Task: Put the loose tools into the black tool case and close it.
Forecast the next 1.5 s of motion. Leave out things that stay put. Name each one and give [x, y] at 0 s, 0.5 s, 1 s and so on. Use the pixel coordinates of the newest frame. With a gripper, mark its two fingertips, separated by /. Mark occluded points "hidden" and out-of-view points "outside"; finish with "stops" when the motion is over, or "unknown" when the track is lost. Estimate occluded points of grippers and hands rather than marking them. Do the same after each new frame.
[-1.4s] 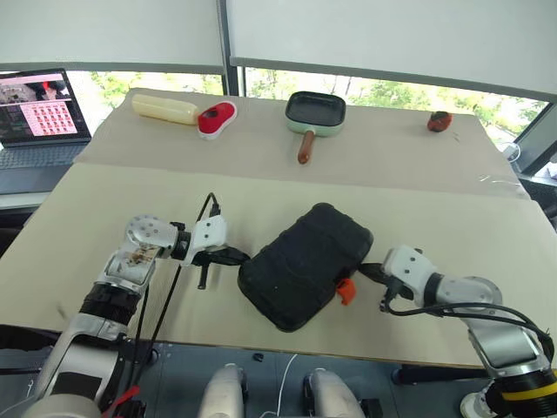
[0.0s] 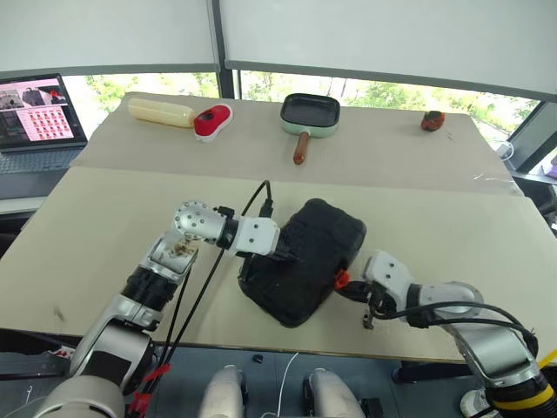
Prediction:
black tool case with orange latch: [302, 262] [298, 255] [295, 254] [292, 253]
right gripper: [336, 288]/[336, 291] [343, 272]/[343, 274] [352, 274]/[352, 277] [339, 259]/[339, 261]

